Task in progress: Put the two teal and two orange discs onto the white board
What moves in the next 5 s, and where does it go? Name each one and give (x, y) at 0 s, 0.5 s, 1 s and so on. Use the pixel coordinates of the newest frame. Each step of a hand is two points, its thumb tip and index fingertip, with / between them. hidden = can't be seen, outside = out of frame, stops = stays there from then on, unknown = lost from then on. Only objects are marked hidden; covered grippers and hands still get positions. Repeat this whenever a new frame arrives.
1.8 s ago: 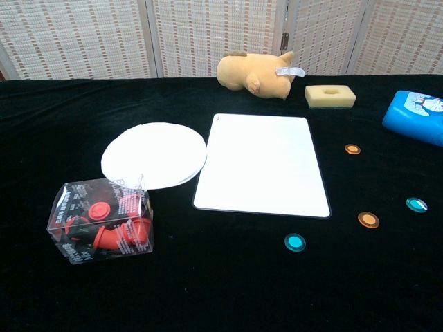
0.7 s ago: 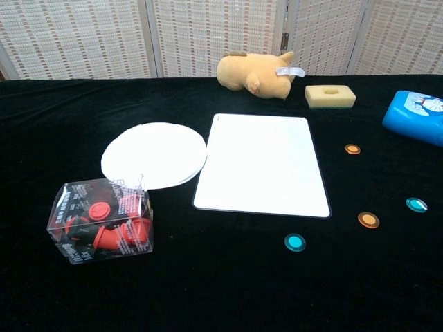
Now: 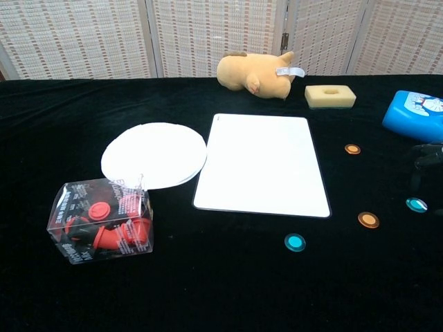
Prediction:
teal disc: (417, 205) (417, 205) (417, 205) (413, 200) (340, 175) (278, 178) (261, 188) stops
teal disc: (295, 242) (295, 242) (295, 242) (295, 242) (295, 242) (295, 242) (295, 242) (295, 242) (295, 242) (297, 244) (301, 209)
robot hand: (435, 212)/(414, 190) (426, 214)/(408, 194) (424, 214)/(409, 198) (421, 209)/(406, 193) (347, 185)/(333, 169) (284, 183)/(261, 151) (287, 206)/(258, 175) (310, 237)/(281, 216) (309, 250)/(280, 230) (306, 253)/(286, 237) (308, 219)/(292, 203)

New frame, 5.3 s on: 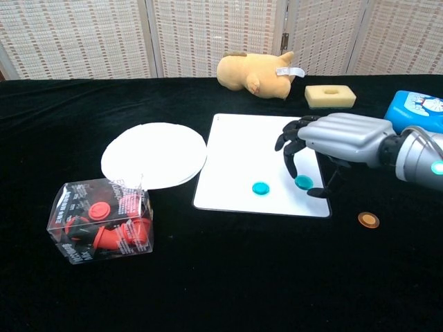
teal disc: (304, 182) (289, 184) (284, 189) stops
orange disc: (368, 220) (368, 220) (368, 220) (368, 220) (368, 220) (368, 220) (369, 222) (355, 187) (285, 149) (258, 149) (250, 156)
robot hand: (309, 192)/(294, 176) (296, 193)/(279, 175) (309, 192)/(281, 166) (364, 200)/(342, 178) (380, 224)/(357, 201) (380, 231)/(360, 211) (378, 231)/(361, 214) (363, 196)/(347, 178) (292, 158)/(280, 143) (263, 157)/(253, 144) (256, 154)/(246, 141)

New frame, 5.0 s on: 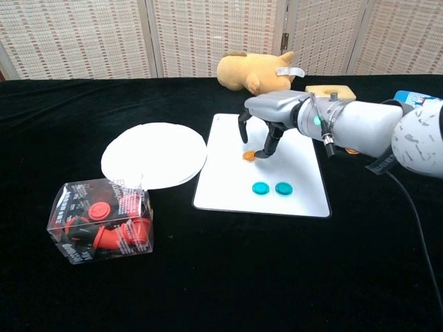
orange disc: (352, 149) (352, 149) (352, 149) (352, 149) (352, 149) (351, 148) (334, 144) (298, 141) (275, 151) (272, 158) (272, 158)
robot hand: (256, 154)/(246, 141) (301, 144)/(284, 120) (341, 143)/(324, 125) (360, 152)/(348, 141) (358, 154)/(348, 144) (355, 154)/(346, 143) (338, 151)/(329, 139) (301, 150)/(291, 137) (279, 158)/(267, 144) (295, 144)/(276, 124) (322, 122)/(300, 96)

